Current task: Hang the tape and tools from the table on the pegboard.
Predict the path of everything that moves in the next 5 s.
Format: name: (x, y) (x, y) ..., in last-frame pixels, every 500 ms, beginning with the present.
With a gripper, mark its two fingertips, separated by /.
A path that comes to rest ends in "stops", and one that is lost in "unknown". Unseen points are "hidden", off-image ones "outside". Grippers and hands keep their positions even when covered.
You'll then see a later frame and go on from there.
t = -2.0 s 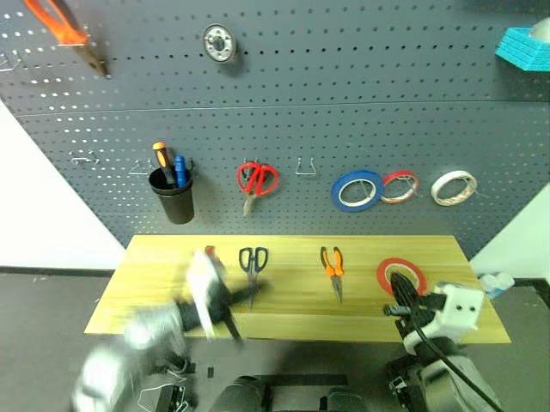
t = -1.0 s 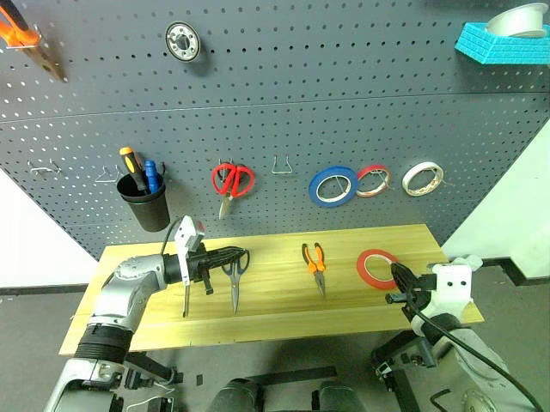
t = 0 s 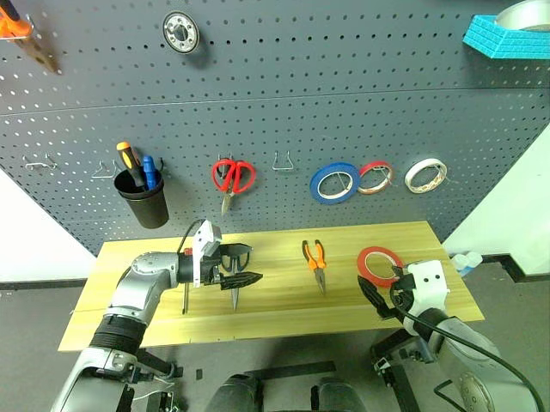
large red tape roll: (381, 267) (381, 262) (381, 256) (383, 252) (386, 249) (384, 247) stops
orange-handled pliers: (316, 264) (317, 260) (317, 256) (317, 252) (318, 249) (316, 248) (315, 246) stops
left gripper: (253, 248)/(263, 276) (257, 246)/(266, 275) (261, 244)/(271, 274) (261, 244)/(269, 275) (260, 244)/(269, 276) (259, 243)/(268, 276) (259, 248)/(269, 279) (261, 249)/(272, 282) (261, 251)/(272, 285) (262, 255)/(273, 290) (261, 256)/(272, 290)
right gripper: (357, 276)/(393, 266) (356, 265)/(389, 255) (359, 266)/(387, 253) (353, 259)/(379, 246) (345, 252)/(371, 239) (347, 251)/(372, 238) (345, 255)/(371, 241) (347, 257)/(372, 242) (348, 256)/(374, 241) (353, 253)/(375, 242) (363, 251)/(370, 246)

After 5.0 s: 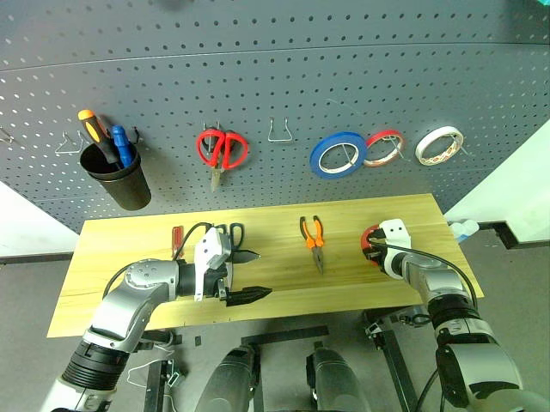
large red tape roll: (384, 243) (386, 247) (388, 244) (407, 235) (429, 192) (432, 166) (422, 177) (411, 176) (400, 171) (392, 164) (393, 166)
left gripper: (261, 256)/(272, 290) (262, 250)/(274, 283) (260, 244)/(271, 277) (235, 238)/(248, 272) (235, 228)/(250, 265) (238, 230)/(253, 268) (239, 234)/(253, 271) (239, 235)/(254, 273) stops
right gripper: (363, 251)/(370, 246) (364, 256)/(371, 251) (367, 257)/(375, 251) (382, 252)/(392, 245) (397, 211)/(411, 204) (397, 179)/(412, 174) (390, 189)/(404, 184) (381, 188)/(395, 183) (372, 185)/(386, 179) (364, 179)/(378, 173) (365, 181)/(379, 175)

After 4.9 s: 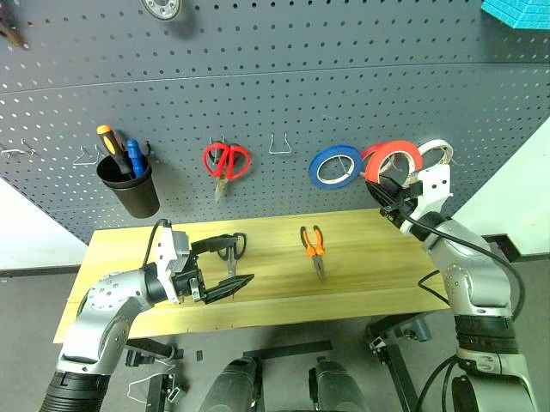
large red tape roll: (394, 167) (390, 165) (387, 164) (385, 163) (386, 160) (392, 150) (399, 138) (400, 134) (396, 133) stops
orange-handled pliers: (315, 251) (315, 251) (315, 251) (315, 251) (316, 248) (316, 242) (316, 234) (316, 232) stops
left gripper: (239, 238)/(254, 276) (239, 239)/(255, 277) (239, 240)/(255, 278) (238, 240)/(254, 278) (224, 246)/(241, 283) (209, 251)/(228, 285) (205, 255)/(228, 288) (205, 257)/(229, 289) stops
right gripper: (365, 181)/(380, 175) (363, 179)/(377, 173) (359, 180)/(383, 173) (356, 182)/(388, 172) (345, 208)/(380, 196) (322, 224)/(357, 212) (307, 218)/(339, 207) (298, 220)/(330, 211) (292, 223)/(326, 214) (291, 224)/(325, 216) (293, 226)/(324, 218)

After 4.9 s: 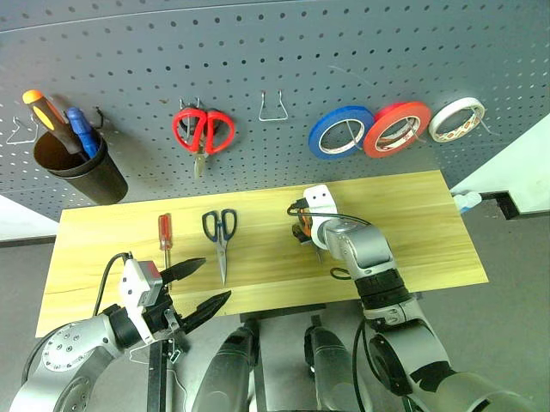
large red tape roll: (397, 130) (398, 129) (399, 125) (399, 125) (400, 125) (401, 125) (399, 126) (395, 129) (391, 133) (387, 133) (385, 133)
orange-handled pliers: (312, 230) (313, 229) (313, 227) (311, 224) (310, 223) (307, 226) (306, 214) (298, 175) (296, 112) (294, 92) (292, 99)
left gripper: (206, 259)/(231, 291) (209, 261)/(233, 294) (208, 264)/(234, 296) (210, 261)/(236, 293) (213, 253)/(237, 284) (215, 248)/(238, 280) (217, 247)/(238, 278) (219, 246)/(240, 277) (220, 241)/(242, 271) (216, 229)/(241, 257) (206, 212)/(231, 239)
right gripper: (293, 226)/(325, 218) (295, 227)/(323, 220) (302, 226)/(319, 222) (302, 226)/(317, 222) (298, 224)/(314, 219) (295, 231)/(313, 223) (293, 221)/(314, 209) (283, 186)/(309, 169) (278, 126)/(309, 109) (278, 106)/(309, 91) (277, 112)/(307, 96)

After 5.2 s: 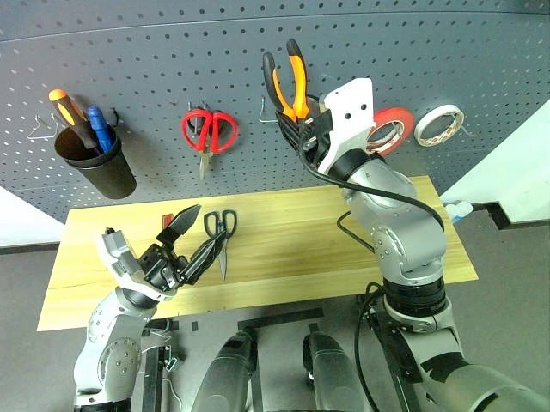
orange-handled pliers: (291, 99) (309, 24) (304, 12) (295, 10) (285, 7) (272, 25) (254, 45) (254, 51) (258, 60) (262, 76) (266, 93)
left gripper: (201, 205)/(226, 231) (198, 210)/(223, 235) (187, 211)/(213, 236) (174, 213)/(200, 237) (161, 214)/(187, 239) (164, 216)/(190, 240) (165, 218)/(192, 242) (167, 224)/(193, 248) stops
right gripper: (277, 112)/(307, 96) (283, 30)/(325, 15) (279, 15)/(321, 4) (271, 9)/(312, 2) (264, 4)/(302, 0) (252, 23)/(288, 18) (236, 42)/(271, 36) (235, 49)/(270, 43) (237, 51)/(275, 45) (233, 49)/(278, 43) (230, 48)/(282, 41)

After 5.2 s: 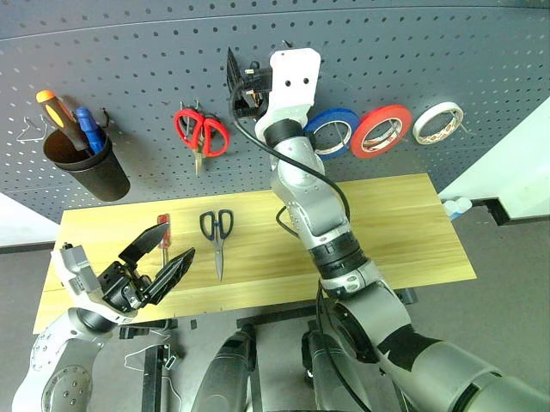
orange-handled pliers: (268, 100) (268, 100) (268, 100) (269, 101) (270, 102) (272, 102) (273, 103) (272, 104) (273, 104) (279, 104) (285, 104)
left gripper: (169, 222)/(195, 248) (173, 223)/(198, 248) (179, 226)/(205, 248) (189, 232)/(217, 247) (193, 236)/(227, 242) (189, 239)/(228, 238) (190, 243)/(231, 241) (194, 246)/(237, 243) (196, 245)/(238, 241) (203, 243)/(237, 241) (210, 242)/(235, 240)
right gripper: (229, 47)/(284, 40) (267, 89)/(320, 77) (299, 136)/(345, 122) (304, 167)/(343, 151) (302, 171)/(340, 152) (302, 169)/(342, 151) (304, 170)/(343, 152) (307, 199)/(344, 177) (312, 276)/(340, 242) (315, 271)/(344, 235) (318, 266)/(347, 228)

